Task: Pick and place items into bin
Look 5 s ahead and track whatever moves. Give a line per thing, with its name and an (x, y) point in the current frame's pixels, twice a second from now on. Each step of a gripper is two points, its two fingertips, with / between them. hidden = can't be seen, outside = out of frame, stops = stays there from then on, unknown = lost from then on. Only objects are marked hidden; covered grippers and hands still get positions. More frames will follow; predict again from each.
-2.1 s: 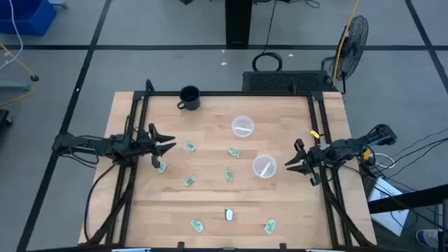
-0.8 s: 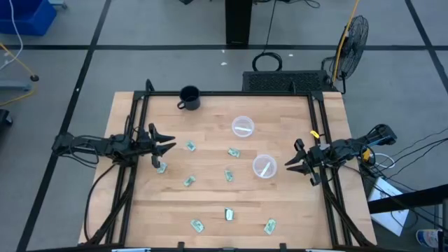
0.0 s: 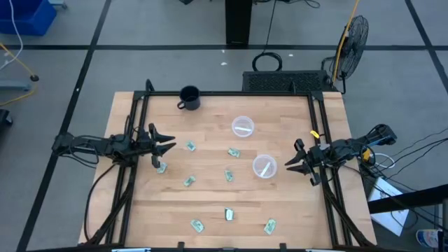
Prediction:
small green packet: (190, 146) (190, 146) (190, 146) (190, 146) (190, 146) (190, 146) (190, 146) (194, 144) (210, 138) (227, 131) (240, 126)
robot's left gripper: (175, 138)/(176, 144) (175, 138)/(176, 144) (175, 138)/(176, 144) (175, 138)/(176, 143) (178, 139)/(180, 143) (181, 143)/(184, 146) (186, 141)/(189, 144) (188, 142)/(188, 142) (216, 124)/(216, 124) (235, 121)/(235, 121) (237, 122)/(237, 123)
robot's right gripper: (286, 169)/(284, 166) (286, 169)/(284, 166) (286, 169)/(284, 166) (291, 165)/(289, 161) (288, 156)/(287, 152) (280, 151)/(280, 144) (265, 153)/(265, 145) (263, 147)/(264, 140) (264, 133)/(266, 127) stops

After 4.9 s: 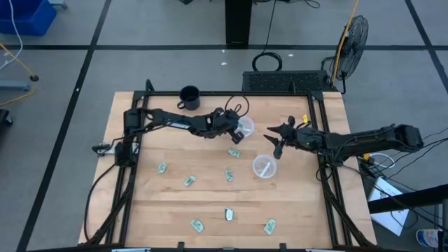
small green packet: (270, 226) (270, 226) (270, 226) (270, 226) (268, 227) (266, 225) (265, 207) (263, 168) (264, 168) hidden hidden
robot's left gripper: (237, 123)/(237, 123) (238, 124)/(238, 125) (238, 122)/(241, 127) (224, 121)/(226, 127) (224, 127)/(226, 134) (224, 126)/(226, 133) (223, 123)/(225, 130) (221, 121)/(223, 128) (220, 124)/(222, 131) (221, 135)/(223, 141) (230, 144)/(233, 149)
robot's right gripper: (264, 134)/(267, 129) (263, 139)/(265, 133) (263, 167)/(261, 159) (271, 216)/(268, 208) (272, 224)/(269, 217) (268, 221)/(268, 220) (267, 182)/(267, 182) (266, 161)/(266, 161) (266, 164)/(266, 162) (261, 160)/(262, 156) (254, 150)/(255, 146)

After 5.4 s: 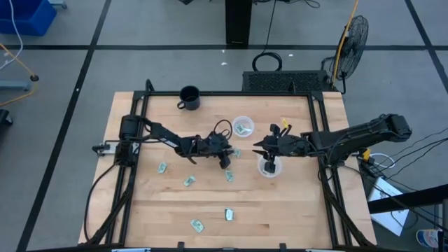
small green packet: (234, 152) (236, 137) (238, 126) (242, 128) (245, 130) stops
robot's left gripper: (229, 148)/(232, 152) (232, 143)/(232, 144) (240, 120)/(240, 120) (242, 121)/(243, 123) (238, 113)/(240, 117) (212, 104)/(214, 109) (206, 111)/(208, 116) stops
robot's right gripper: (253, 150)/(254, 145) (253, 150)/(254, 145) (249, 150)/(250, 145) (249, 150)/(250, 145) (249, 151)/(250, 146) (236, 171)/(235, 163) (228, 173)/(228, 165) (230, 171)/(230, 167) (230, 170)/(230, 170) (232, 176)/(232, 172) (233, 171)/(234, 165)

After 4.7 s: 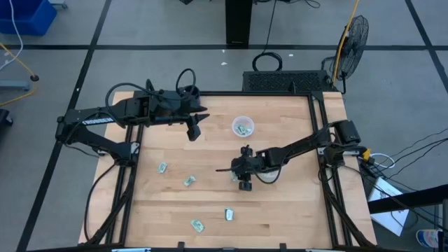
small green packet: (234, 175) (235, 174) (237, 174) (236, 174) hidden (266, 167) stops
robot's left gripper: (207, 109)/(209, 114) (207, 108)/(209, 114) (206, 106)/(208, 111) (206, 106)/(208, 111) (206, 107)/(208, 112) (206, 108)/(208, 113) (189, 151)/(190, 155) (160, 165)/(164, 168) (165, 165)/(166, 166) (206, 148)/(206, 148) (242, 125)/(242, 125)
robot's right gripper: (234, 174)/(235, 168) (234, 172)/(235, 167) (234, 171)/(234, 171) (233, 174)/(233, 174) (269, 152)/(269, 152) (270, 160)/(270, 159) (259, 162)/(260, 158) (256, 159)/(257, 154) (255, 155)/(256, 150) (252, 147)/(253, 142) (251, 143)/(252, 138)

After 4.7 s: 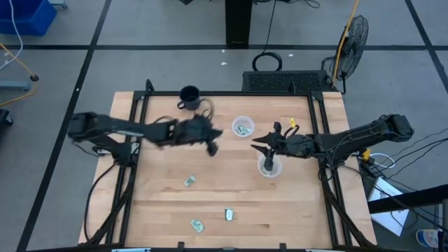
small green packet: (229, 214) (229, 214) (229, 214) (229, 214) (229, 214) (229, 214) (229, 214) (228, 213) (236, 201) (248, 186) (259, 176)
robot's left gripper: (222, 132)/(222, 132) (248, 126)/(248, 126) (244, 126)/(245, 128) (245, 122)/(248, 127) (223, 104)/(226, 111) (213, 105)/(215, 111) (216, 105)/(219, 112) stops
robot's right gripper: (251, 144)/(252, 140) (251, 144)/(252, 139) (251, 145)/(253, 140) (253, 148)/(253, 144) (248, 191)/(245, 185) (228, 212)/(225, 204) (231, 213)/(229, 207) (230, 214)/(229, 208) (232, 206)/(232, 205) (264, 158)/(264, 158) (269, 166)/(269, 165)

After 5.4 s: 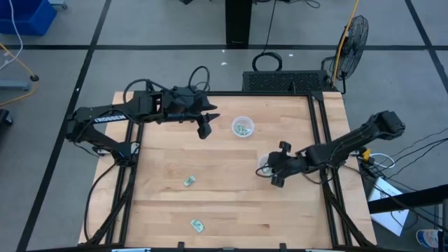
small green packet: (189, 181) (189, 181) (189, 181) (189, 181) (189, 181) hidden (244, 124) hidden (243, 127) stops
robot's left gripper: (216, 107)/(219, 114) (190, 148)/(192, 154) (192, 171)/(194, 176) (190, 175)/(193, 180) (193, 174)/(193, 175) (229, 123)/(229, 123) (246, 120)/(247, 120) (243, 119)/(245, 121) (225, 114)/(227, 120) (196, 117)/(199, 123) (196, 119)/(199, 125)
robot's right gripper: (266, 166)/(268, 162) (260, 162)/(261, 157) (259, 161)/(260, 157) (258, 161)/(259, 156) (258, 161)/(259, 156) (256, 159)/(256, 154) (255, 158)/(256, 153) (255, 158)/(256, 153) (256, 162)/(256, 158) (232, 193)/(229, 184) (206, 221)/(203, 213)

